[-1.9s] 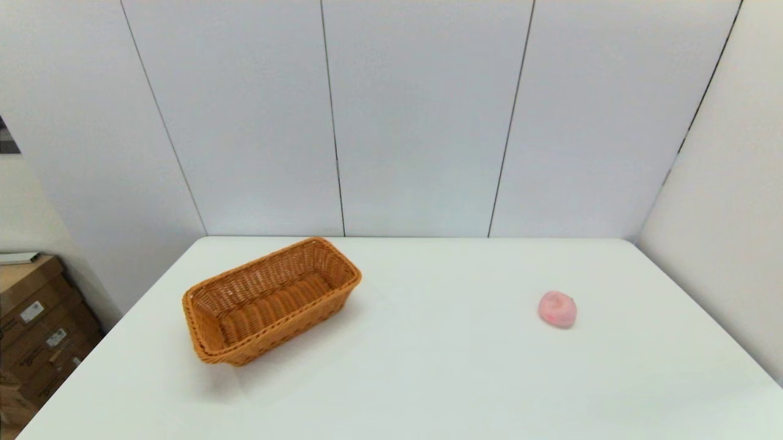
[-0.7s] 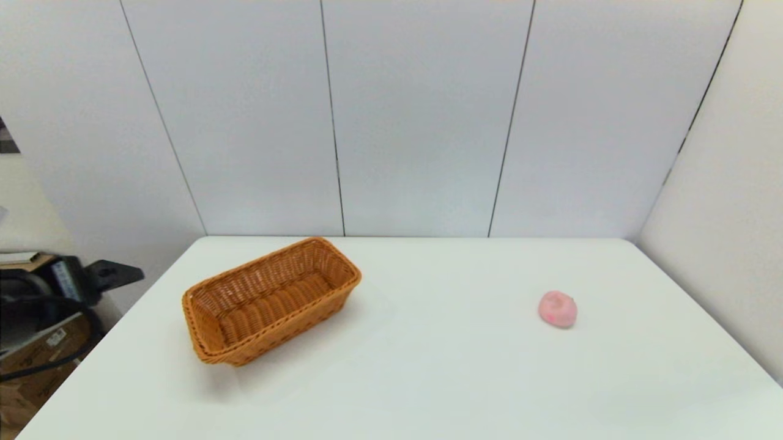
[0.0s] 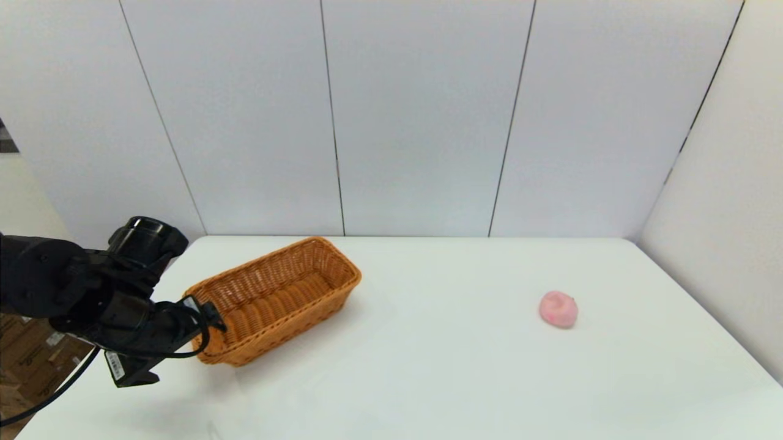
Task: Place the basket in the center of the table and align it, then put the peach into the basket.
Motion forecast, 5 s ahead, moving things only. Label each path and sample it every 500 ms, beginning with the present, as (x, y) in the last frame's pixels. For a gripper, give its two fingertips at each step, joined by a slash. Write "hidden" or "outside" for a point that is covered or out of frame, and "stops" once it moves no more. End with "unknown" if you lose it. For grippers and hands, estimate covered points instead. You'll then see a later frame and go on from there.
brown wicker basket: (272, 302) (272, 302) (272, 302) (270, 303) (274, 301) (289, 300) (338, 298) (396, 310) (433, 336) stops
left gripper: (226, 330)/(159, 379) (230, 318)/(170, 364) (235, 322)/(182, 367) (222, 336)/(201, 351) (225, 328)/(211, 337) (238, 317)/(223, 326) (280, 303)/(265, 313) (333, 307)/(319, 315) (368, 328)/(356, 334) (366, 326)/(352, 333) (369, 304)/(333, 329)

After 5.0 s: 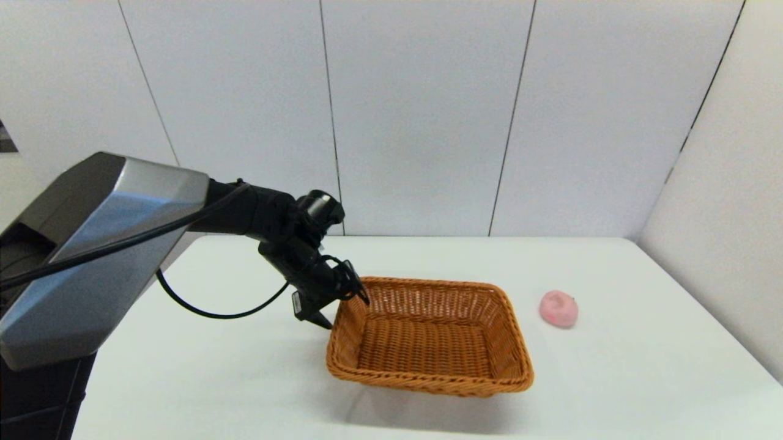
left gripper: (369, 304)/(333, 329) (312, 242)/(267, 272) (164, 283)/(107, 318) (66, 310)/(0, 348) outside outside outside outside outside outside outside
right gripper: outside outside outside outside outside outside outside outside (590, 274)/(655, 279) (554, 278)/(610, 283) (535, 288)/(581, 295)

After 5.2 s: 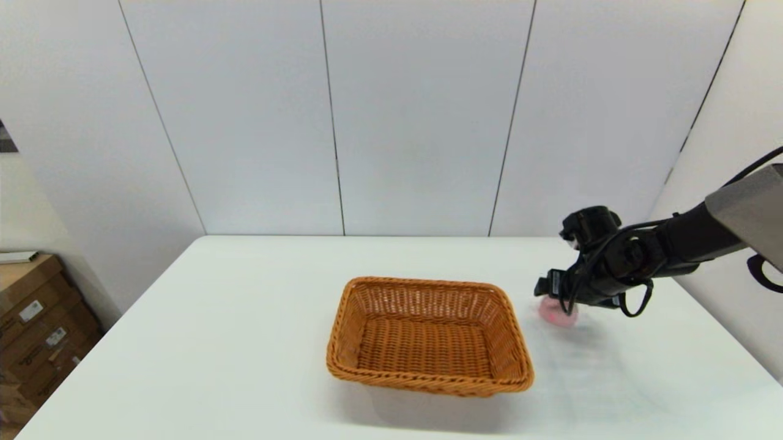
pink peach: (558, 309) (559, 293) (560, 276) (537, 276) (473, 306) (447, 329) (447, 348) stops
right gripper: (535, 293)/(579, 301) (539, 281)/(577, 289) (544, 269)/(576, 277) (523, 270)/(553, 277) (457, 297)/(490, 301) (428, 313)/(469, 315) (450, 295)/(503, 299) (512, 261)/(562, 270) (580, 251)/(624, 267) (648, 242)/(685, 264) (700, 242)/(734, 266)

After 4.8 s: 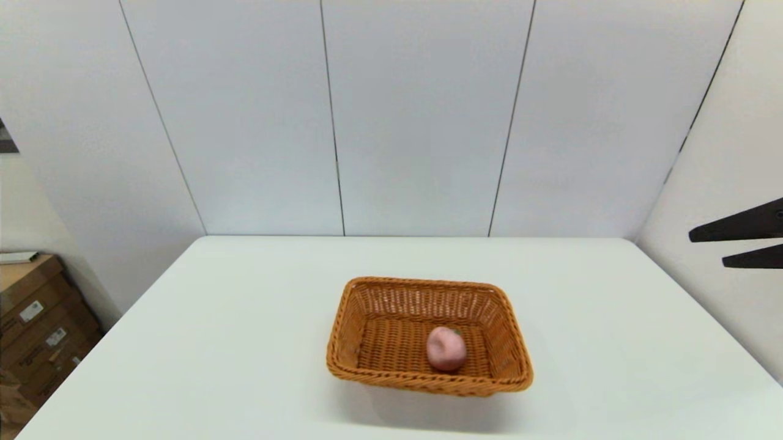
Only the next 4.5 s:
right gripper: (689, 236)/(722, 262) (716, 251)/(753, 273) outside outside outside outside outside outside outside outside

